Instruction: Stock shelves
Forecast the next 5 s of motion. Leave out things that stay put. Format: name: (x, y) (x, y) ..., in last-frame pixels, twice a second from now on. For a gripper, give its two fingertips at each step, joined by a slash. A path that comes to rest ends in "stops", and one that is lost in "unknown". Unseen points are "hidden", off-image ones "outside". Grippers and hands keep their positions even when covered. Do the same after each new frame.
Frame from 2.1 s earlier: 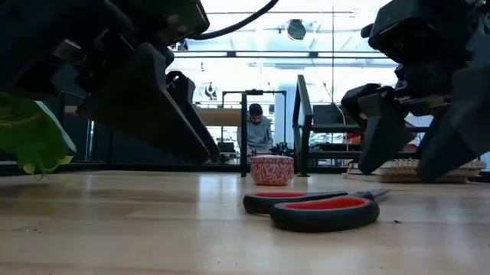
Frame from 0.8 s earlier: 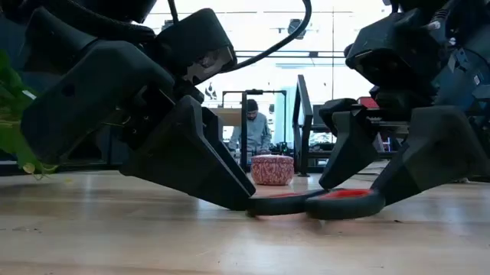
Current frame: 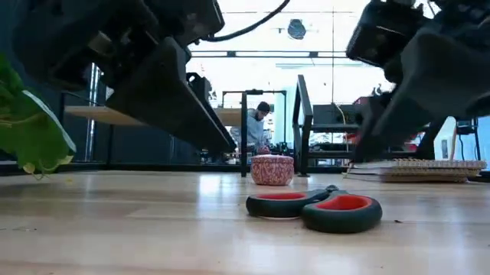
red and black scissors: (315, 209) (315, 209) (328, 210) (394, 213) (402, 215) (409, 212) (406, 212) (440, 202) (454, 194) (434, 162) (410, 134)
left gripper: (228, 151)/(234, 147) (235, 155)/(241, 149) (256, 204)/(263, 191) (316, 209)/(318, 200) (327, 210)/(330, 199) (315, 206)/(320, 199) (299, 201)/(303, 195) (401, 218)/(402, 208) (430, 222)/(433, 211) (372, 96)/(385, 79) (364, 95)/(356, 97)
right gripper: (357, 159)/(371, 139) (358, 151)/(375, 201) (334, 148)/(361, 196) (335, 150)/(366, 194) (335, 140)/(359, 189) (398, 129)/(421, 178) (448, 154)/(482, 204) (434, 156)/(484, 202) (427, 166)/(464, 200) (459, 159)/(473, 171) (434, 127)/(454, 149)

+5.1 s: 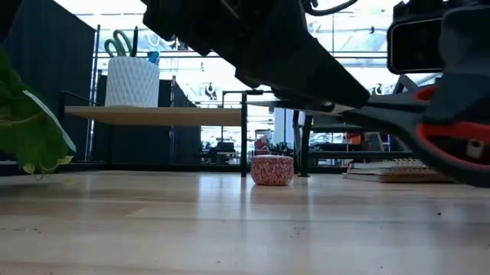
red and black scissors: (406, 128) (398, 122) (390, 116) (388, 81) (380, 28) hidden hidden hidden hidden hidden hidden
left gripper: (366, 102)/(352, 109) (363, 99)/(354, 105) (360, 103)/(352, 105) (363, 74)/(355, 78) (363, 27)/(354, 30) outside outside outside outside outside outside
right gripper: (426, 119)/(448, 145) (421, 115)/(439, 141) (425, 65)/(448, 149) (463, 43)/(478, 116) outside outside outside outside outside outside outside

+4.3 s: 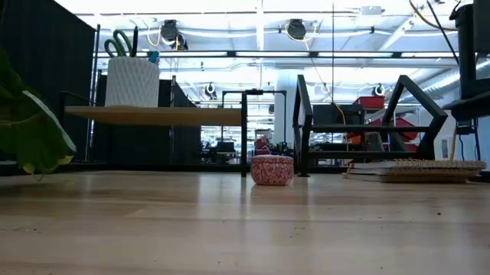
red and black scissors: hidden hidden hidden (301, 22) (297, 20) (267, 12) (211, 10) (160, 21) (147, 38) (143, 56) (142, 62)
left gripper: outside outside outside (321, 14)/(313, 28) (315, 15)/(305, 18) (308, 8)/(299, 11) outside (158, 15)/(152, 18) (151, 28)/(150, 31) (141, 45)/(146, 47) (143, 26)/(154, 26)
right gripper: outside outside outside (305, 2)/(314, 8) (309, 0)/(318, 5) (329, 5)/(333, 13) (340, 22)/(339, 41) (323, 50)/(325, 67) (318, 56)/(322, 73) stops

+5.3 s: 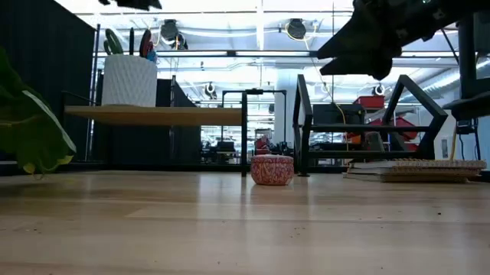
left gripper: (147, 9)/(160, 8) (192, 12)/(200, 6) (237, 15)/(241, 4) (243, 16)/(246, 7) (240, 17)/(243, 11) outside outside outside outside outside outside
right gripper: (317, 55)/(320, 72) (320, 59)/(322, 76) (324, 63)/(325, 80) (329, 63)/(328, 83) (334, 63)/(332, 85) (342, 71)/(337, 94) (350, 82)/(343, 105) (359, 92)/(349, 116) stops

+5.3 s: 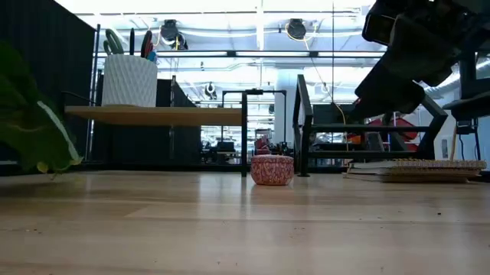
green plant in white pot: (20, 117) (21, 117) (29, 105) (126, 46) (203, 32) (218, 57) (219, 76) (221, 78) stops
left gripper: outside outside outside (138, 24)/(152, 15) (200, 40)/(208, 32) (216, 68)/(222, 60) (216, 86)/(222, 78) (215, 91)/(222, 82) (213, 95)/(220, 86) (215, 92)/(221, 83) (215, 85)/(223, 78)
right gripper: (356, 92)/(348, 116) (356, 93)/(348, 116) (356, 93)/(348, 116) (355, 93)/(348, 117) (350, 95)/(345, 114) (347, 92)/(342, 111) (346, 92)/(340, 111) (352, 91)/(344, 112) stops

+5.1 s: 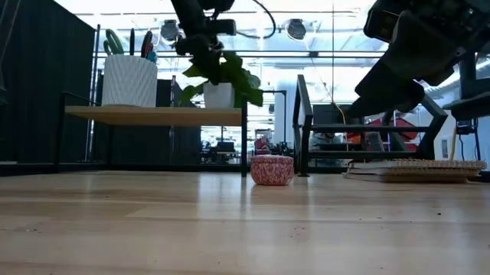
pink patterned round tin: (272, 170) (272, 170) (272, 170) (272, 170) (273, 170) (281, 169) stops
left gripper: (215, 84)/(224, 77) outside outside (247, 77)/(250, 61) (257, 183)/(267, 178) (269, 165)/(284, 161) (250, 127)/(263, 121) (216, 117)/(224, 113) (209, 116)/(216, 112) stops
right gripper: (355, 92)/(346, 115) (351, 91)/(343, 112) (345, 99)/(337, 118) (330, 134)/(322, 147) (324, 132)/(322, 148) (326, 130)/(322, 148) (295, 138)/(302, 153) (282, 171)/(277, 166) (275, 171)/(288, 167) (281, 165)/(290, 162) (279, 167)/(290, 168)

